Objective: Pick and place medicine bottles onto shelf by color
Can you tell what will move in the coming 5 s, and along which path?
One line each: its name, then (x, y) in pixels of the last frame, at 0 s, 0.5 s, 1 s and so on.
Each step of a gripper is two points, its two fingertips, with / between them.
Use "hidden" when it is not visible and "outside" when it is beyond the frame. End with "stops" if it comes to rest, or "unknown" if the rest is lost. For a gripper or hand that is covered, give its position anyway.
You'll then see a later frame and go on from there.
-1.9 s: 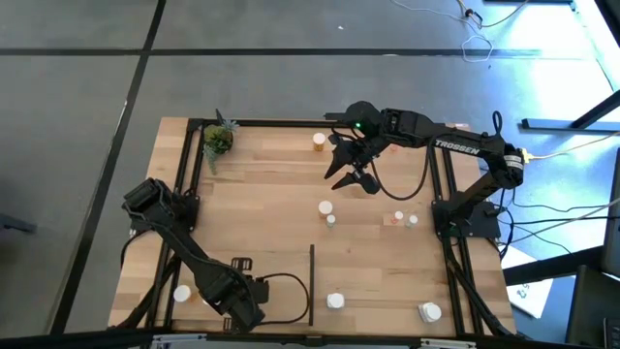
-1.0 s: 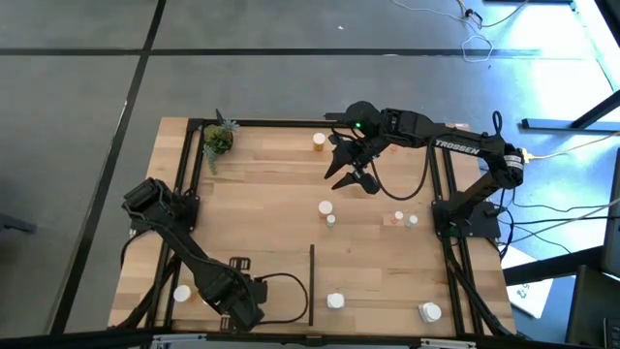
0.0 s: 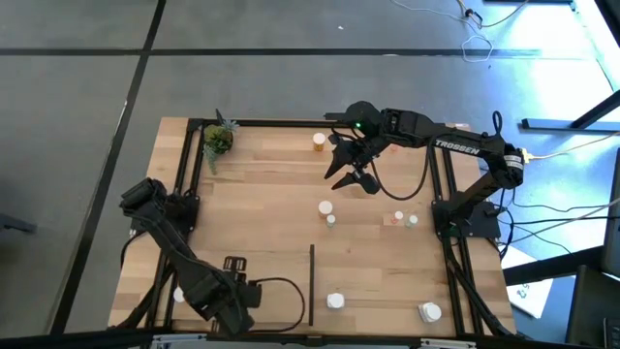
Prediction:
robot's left gripper: (241, 287)/(238, 303) (238, 277)/(235, 292) (243, 270)/(239, 286) (251, 239)/(251, 254) (250, 191)/(256, 206) (240, 173)/(249, 185) (233, 176)/(241, 187) (228, 167)/(237, 179) stops
robot's right gripper: (332, 189)/(326, 179) (332, 189)/(326, 179) (332, 189)/(326, 179) (332, 189)/(326, 179) (332, 189)/(326, 179) (332, 189)/(326, 179) (329, 187)/(324, 178) (326, 186)/(324, 178) (335, 186)/(339, 179) (334, 199)/(340, 193) (331, 212)/(336, 206)

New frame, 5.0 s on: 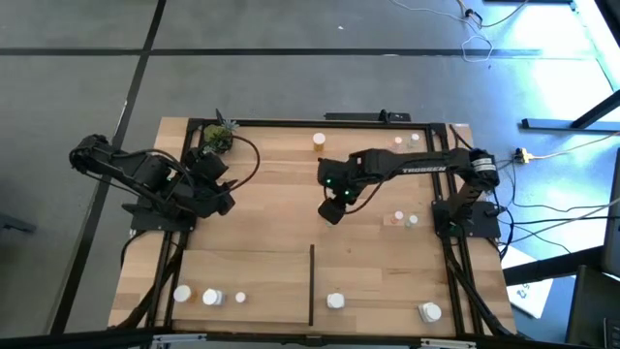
robot's right gripper: (331, 213)/(336, 206) (330, 221)/(336, 215) (330, 219)/(335, 213) (328, 220)/(333, 214) stops

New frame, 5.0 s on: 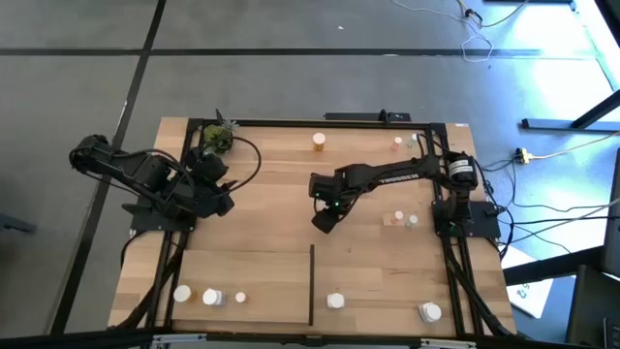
small green bottle with white cap: hidden hidden (331, 218) (331, 218) (330, 218) (329, 219) (327, 219) (326, 217) (324, 215) (323, 209) (313, 192)
robot's right gripper: (328, 222)/(332, 217) (333, 219)/(335, 216) (342, 220)/(342, 216) (342, 217)/(340, 208) (341, 216)/(338, 208) (338, 216)/(334, 208) (338, 218)/(335, 210) (333, 216)/(331, 212) (337, 218)/(335, 213) (336, 213)/(335, 208) (320, 188)/(320, 182)

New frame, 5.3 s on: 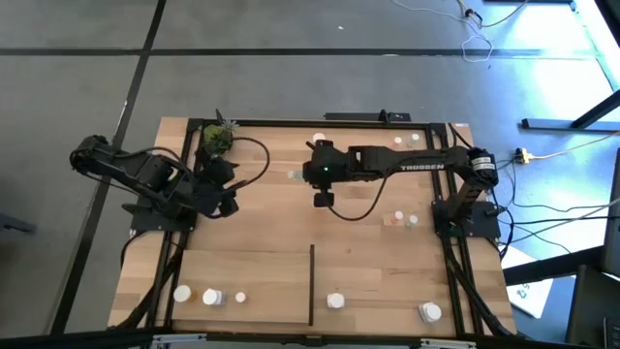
small green bottle with white cap: (298, 175) (282, 166) (281, 165) (280, 164) (279, 164) (279, 164) (279, 165) (271, 171) (271, 184) (273, 225) hidden
robot's left gripper: (240, 166)/(247, 179) (255, 161)/(261, 176) (269, 155)/(274, 170) (271, 154)/(275, 168) (274, 161)/(276, 169) (274, 162)/(275, 169) (274, 162)/(275, 169) (268, 168)/(270, 174) (267, 182)/(268, 189) (271, 223)/(272, 230) (266, 259)/(265, 266)
robot's right gripper: (306, 177)/(306, 171) (288, 167)/(289, 161) (284, 167)/(285, 160) (284, 167)/(285, 160) (284, 167)/(285, 161) (284, 167)/(285, 160) (284, 168)/(285, 157) (295, 166)/(296, 154) (320, 168)/(320, 156) (328, 183)/(327, 171) (331, 195)/(328, 183)

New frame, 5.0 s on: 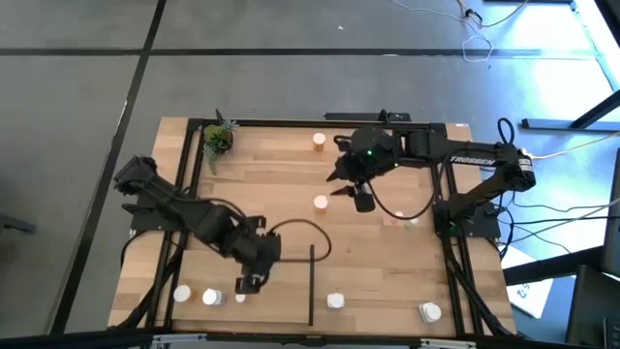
robot's left gripper: (266, 259)/(265, 266) (263, 274)/(263, 282) (271, 287)/(271, 294) (272, 288)/(272, 294) (272, 288)/(272, 295) (275, 290)/(274, 297) (275, 289)/(274, 297) (277, 289)/(277, 298) (274, 293)/(274, 302) stops
robot's right gripper: (331, 195)/(328, 183) (346, 215)/(340, 205) stops

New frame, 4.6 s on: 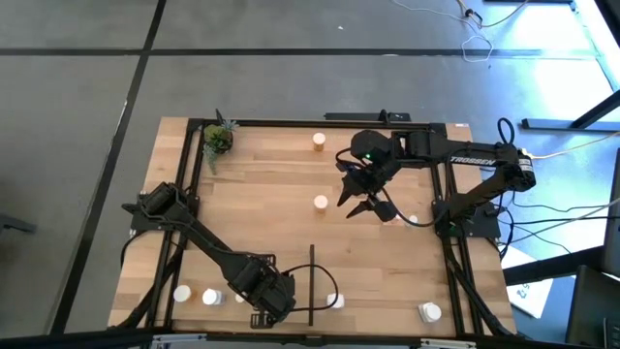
robot's left gripper: (271, 290)/(271, 299) (272, 292)/(272, 301) (273, 290)/(273, 301) (272, 292)/(272, 302) (272, 293)/(272, 304) (266, 294)/(267, 305) (267, 278)/(269, 289) (253, 248)/(257, 258) (243, 221)/(249, 230) (243, 198)/(249, 207) (245, 180)/(252, 188)
robot's right gripper: (347, 217)/(339, 207) (346, 217)/(339, 207) (347, 217)/(339, 207) (347, 217)/(339, 207) (347, 217)/(339, 207) (347, 217)/(339, 207) (348, 217)/(340, 207) (347, 212)/(341, 202) (342, 200)/(340, 190) (333, 200)/(331, 189) (329, 194)/(326, 181)

